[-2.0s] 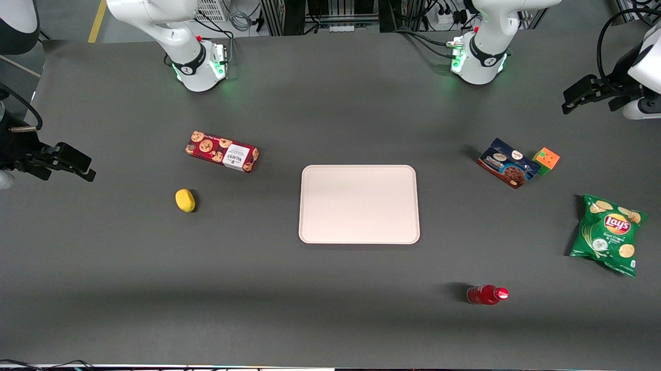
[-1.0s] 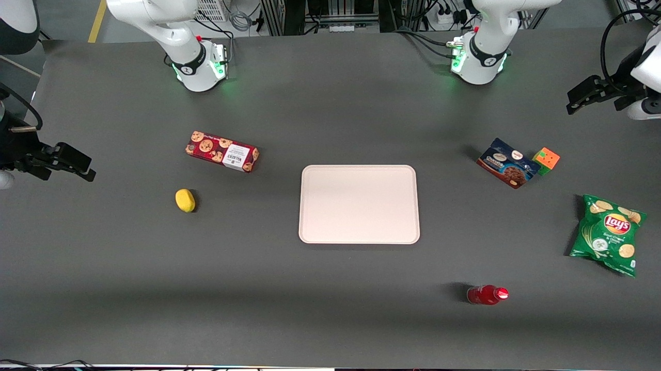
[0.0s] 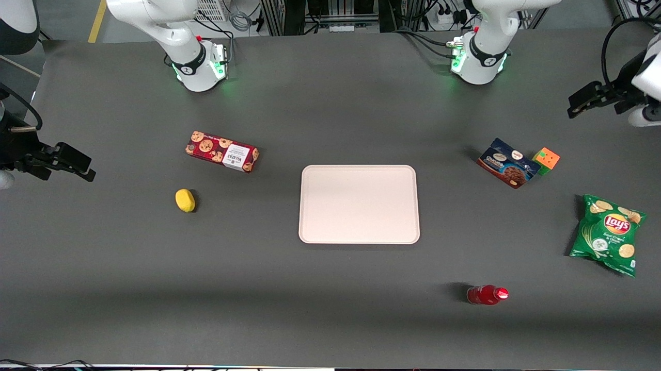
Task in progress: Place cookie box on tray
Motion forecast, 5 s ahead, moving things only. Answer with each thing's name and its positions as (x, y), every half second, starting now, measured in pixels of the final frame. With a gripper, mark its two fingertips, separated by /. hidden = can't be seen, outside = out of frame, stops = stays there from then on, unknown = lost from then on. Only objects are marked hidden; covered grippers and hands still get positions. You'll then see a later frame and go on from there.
right gripper: (569, 114)/(570, 100) (563, 132)/(563, 118) (566, 132)/(566, 118) (568, 131)/(569, 116) (569, 130)/(570, 115) (568, 130)/(569, 115) (567, 129)/(568, 115) (592, 83)/(596, 70) (590, 80)/(593, 74) (547, 148)/(543, 142) (522, 164)/(516, 157)

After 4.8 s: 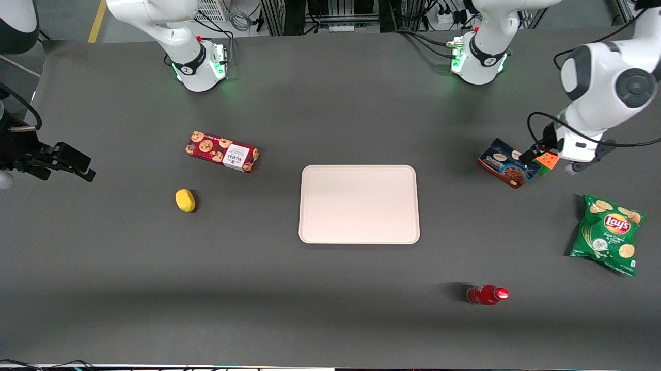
blue cookie box: (508, 163) (508, 163) (513, 163) (523, 157) (532, 127) (458, 137) (407, 191) (406, 197) (408, 200) stops
right gripper: (526, 163)/(521, 157) (515, 166)/(508, 158) (522, 165)/(514, 156) (531, 157)/(524, 148) (537, 128)/(530, 116) (457, 140)/(453, 124) (404, 199)/(403, 183) (403, 204)/(402, 188) (405, 206)/(404, 190) (404, 208)/(402, 192) (415, 201)/(413, 187)

